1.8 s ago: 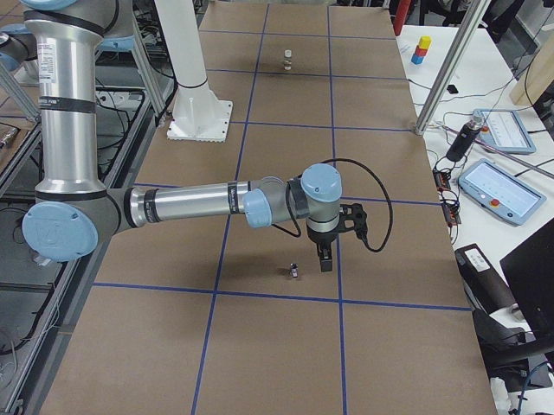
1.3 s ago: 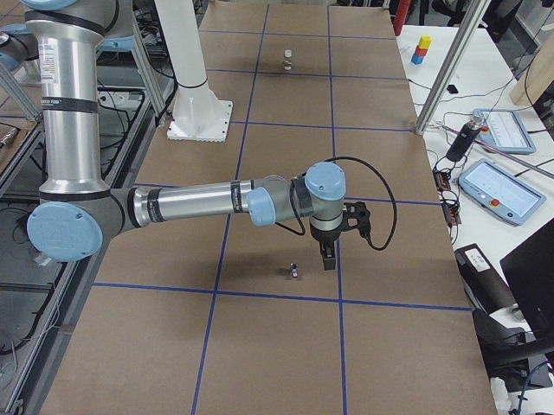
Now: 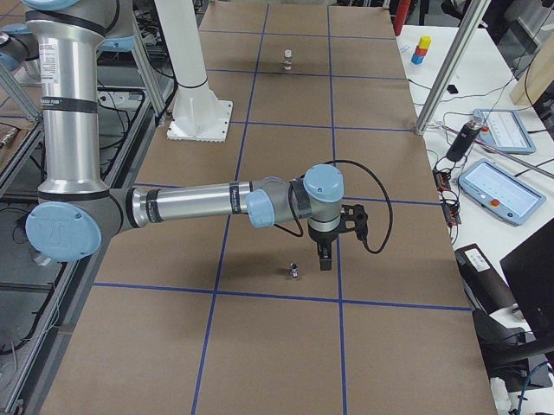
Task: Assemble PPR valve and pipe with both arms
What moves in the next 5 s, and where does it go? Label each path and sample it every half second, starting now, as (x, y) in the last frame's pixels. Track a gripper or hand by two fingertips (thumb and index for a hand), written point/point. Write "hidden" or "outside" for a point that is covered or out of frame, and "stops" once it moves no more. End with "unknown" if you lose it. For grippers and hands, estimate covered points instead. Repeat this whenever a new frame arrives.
white PPR valve: (287, 60) (287, 60) (287, 60) (287, 60) (287, 60) (287, 60) (287, 60) (288, 60) (290, 62) (292, 64) (297, 70)
robot's left gripper: outside outside/(304, 0) outside/(305, 1) (305, 13)/(306, 19) (297, 38)/(299, 46) (288, 47)/(290, 55) (286, 49)/(287, 57) (286, 50)/(287, 57) (286, 51)/(287, 56) (286, 49)/(287, 53) (293, 62)/(294, 66)

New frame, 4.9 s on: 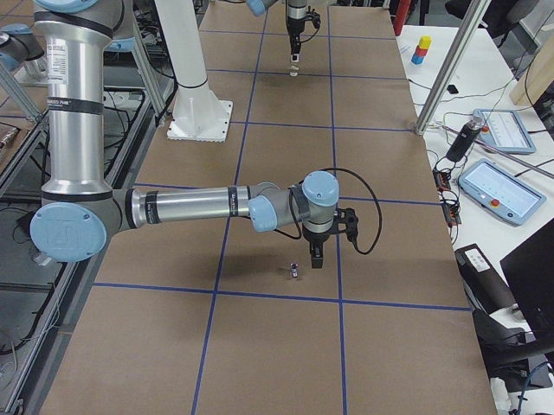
white PPR valve: (294, 66) (307, 91) (313, 101) (317, 110) (320, 115) stops
robot's left gripper: (293, 58)/(294, 61) (305, 82)/(306, 86) (317, 101)/(319, 106) (318, 105)/(319, 109) (319, 107)/(320, 112) (319, 108)/(320, 113) (318, 108)/(320, 113) (317, 109)/(319, 114) (316, 109)/(318, 114) (316, 107)/(318, 114) (314, 91)/(317, 98)

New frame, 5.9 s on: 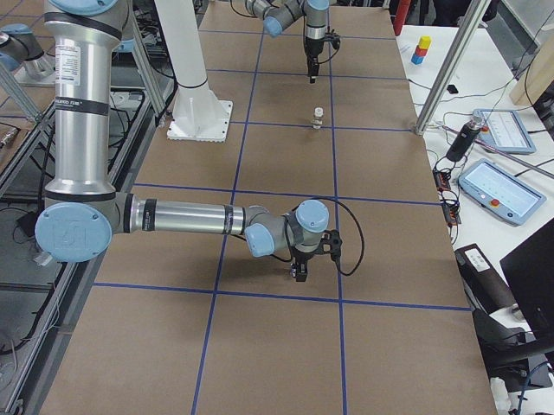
small metal pipe fitting: (293, 271) (293, 271) (294, 271) (296, 271) (315, 235) (331, 193) (331, 135) (325, 110) (321, 102) stops
robot's left gripper: (309, 77)/(311, 83) (309, 76)/(311, 83) (309, 76)/(311, 82) (309, 76)/(311, 82) (307, 72)/(309, 78) (306, 60)/(306, 66) (310, 50)/(309, 56) (312, 42)/(310, 48) stops
robot's right gripper: (299, 251)/(299, 277) (293, 254)/(293, 277) (292, 261)/(292, 274) (294, 262)/(294, 270) (311, 240)/(311, 247) (333, 188)/(332, 194) (331, 128)/(329, 133) (325, 98)/(323, 102) (322, 97)/(319, 101) stops

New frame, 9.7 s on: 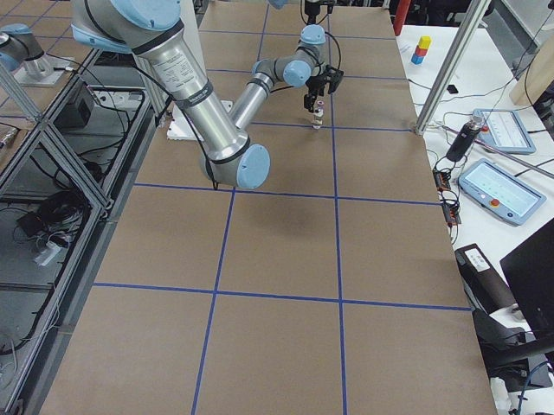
hand on the left: outside outside outside (56, 232)/(54, 245) (53, 152)/(52, 163) (53, 158)/(53, 169) (55, 187)/(54, 198) (47, 196)/(44, 206) (38, 202)/(32, 210) (30, 204)/(23, 211) (27, 199)/(20, 205)
robot's left gripper: (311, 35)/(309, 42) (313, 26)/(311, 32) (313, 6)/(309, 12) outside stops
robot's right gripper: (321, 96)/(312, 111) (316, 130)/(309, 147) (319, 181)/(316, 203) (322, 216)/(323, 243) (326, 221)/(327, 249) (326, 224)/(329, 252) (327, 227)/(330, 255) (329, 230)/(332, 258) stops

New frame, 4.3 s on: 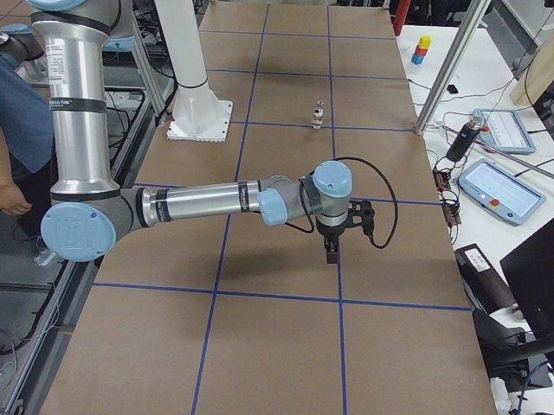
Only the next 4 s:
hand on the left: (31, 206)/(24, 213) (28, 200)/(21, 207) (28, 198)/(20, 205) (32, 199)/(22, 205) (43, 202)/(35, 208) (51, 223)/(43, 231) (55, 262)/(48, 271) (59, 300)/(54, 311) outside

